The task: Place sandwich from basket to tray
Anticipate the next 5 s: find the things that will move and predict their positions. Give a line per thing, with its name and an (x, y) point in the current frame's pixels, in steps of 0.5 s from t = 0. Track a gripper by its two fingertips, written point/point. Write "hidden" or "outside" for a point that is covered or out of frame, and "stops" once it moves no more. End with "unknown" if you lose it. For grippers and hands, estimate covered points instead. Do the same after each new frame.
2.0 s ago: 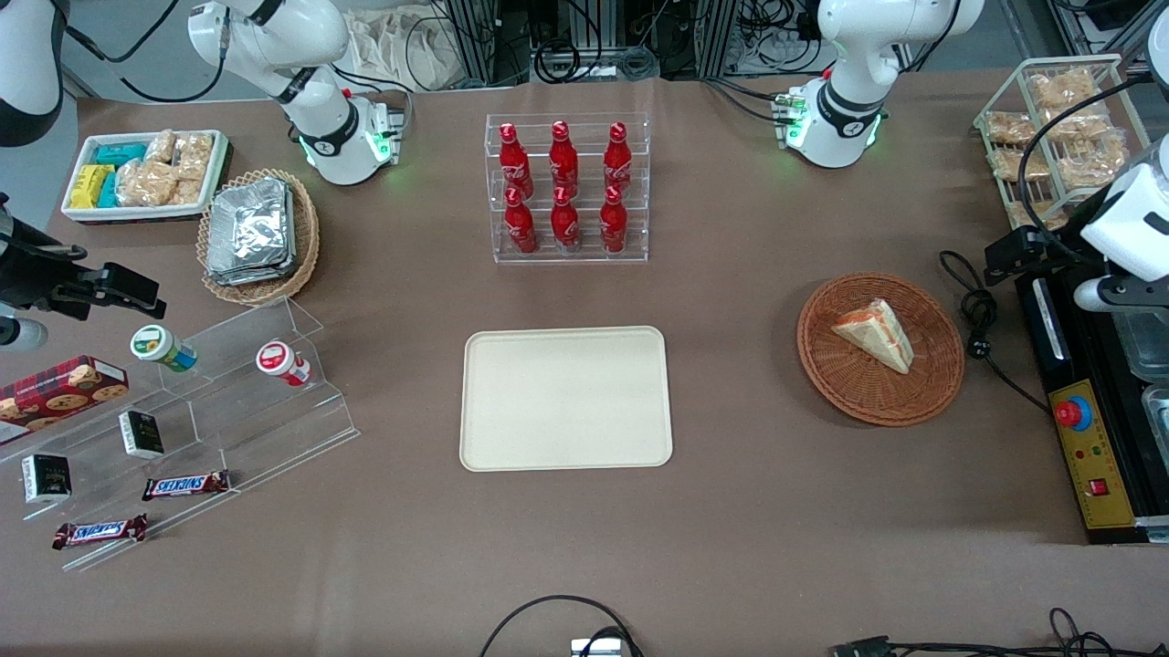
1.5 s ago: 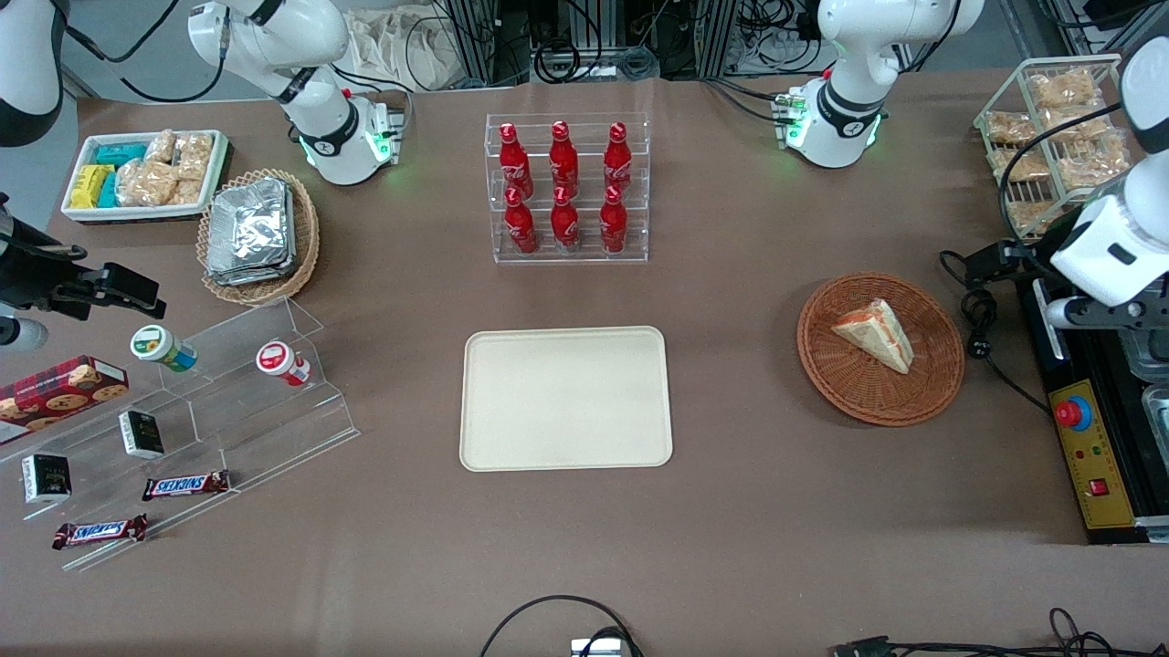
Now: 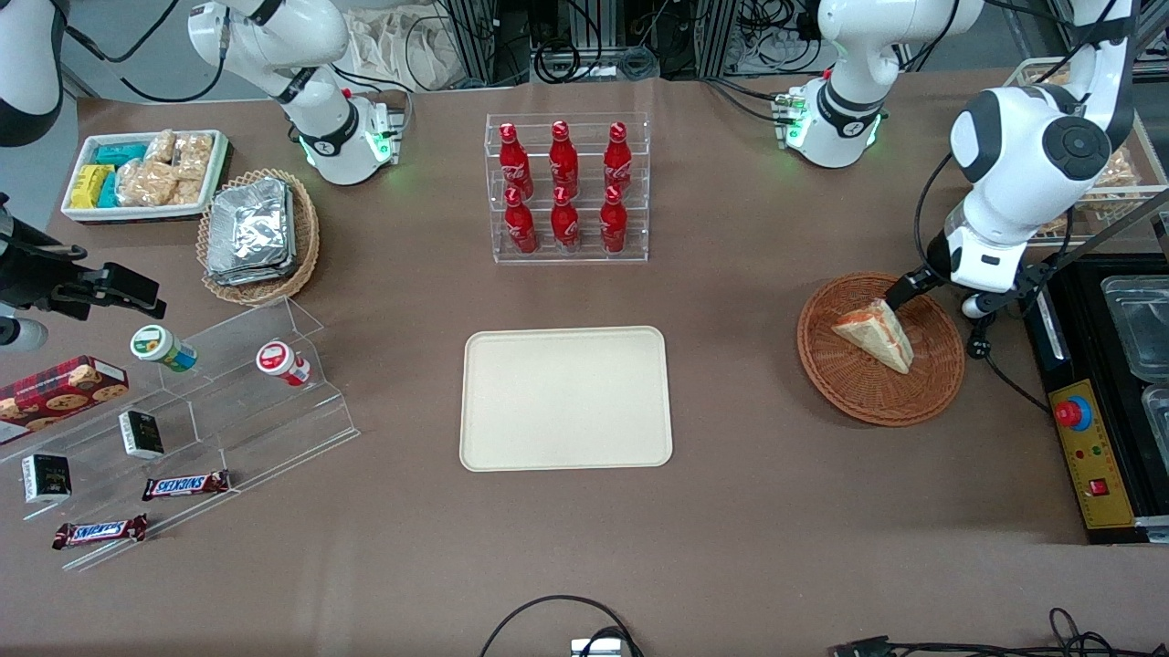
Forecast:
triangular sandwich: (877, 334) (877, 334) (877, 334) (877, 334) (873, 335) (868, 337) (872, 338) (850, 341) (806, 350) (753, 362) (694, 373)
gripper: (892, 305)/(933, 282) (885, 314)/(920, 288) (877, 330)/(907, 302) (865, 341)/(893, 312) (862, 341)/(882, 321) (861, 336)/(869, 328) (867, 326)/(880, 321) (853, 321)/(868, 319) (797, 332)/(812, 332) (743, 336)/(759, 337) (681, 346)/(696, 346)

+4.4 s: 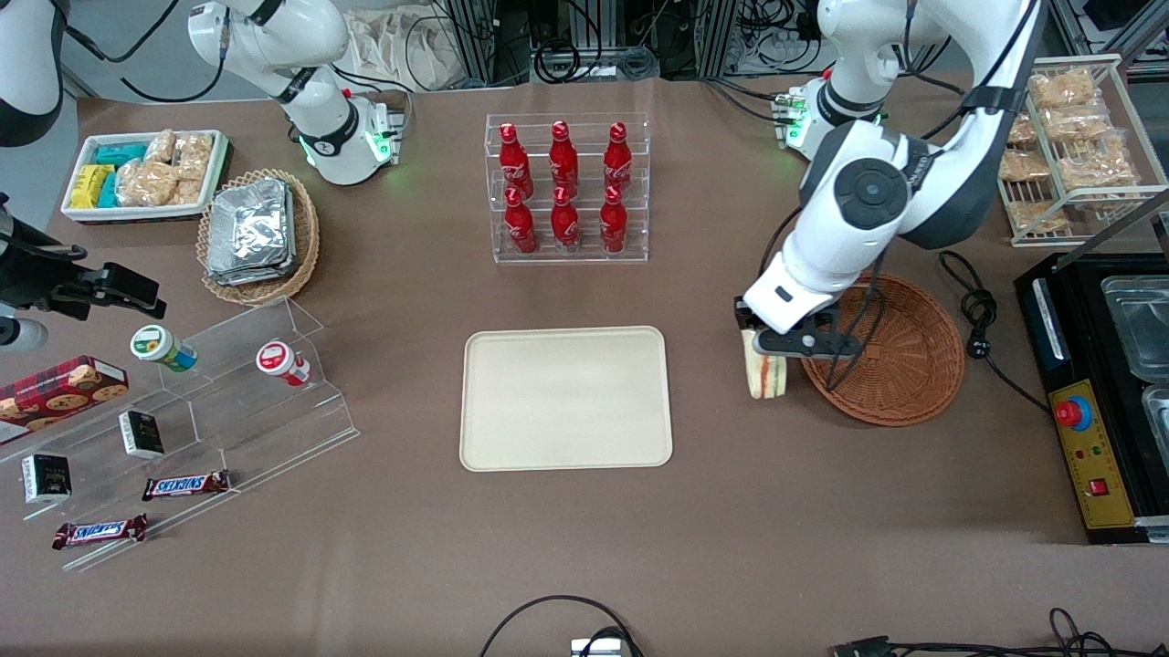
triangular sandwich: (763, 360) (705, 371) (661, 383) (642, 391) (629, 391) stops
gripper: (755, 334)/(771, 335) (690, 344)/(706, 345) (648, 358)/(665, 359) (632, 370)/(648, 371) (622, 377)/(637, 378) (614, 374)/(634, 376) (608, 372)/(643, 375) (602, 376)/(651, 379) (625, 401)/(678, 396) (707, 420)/(764, 401) (803, 417)/(865, 393)

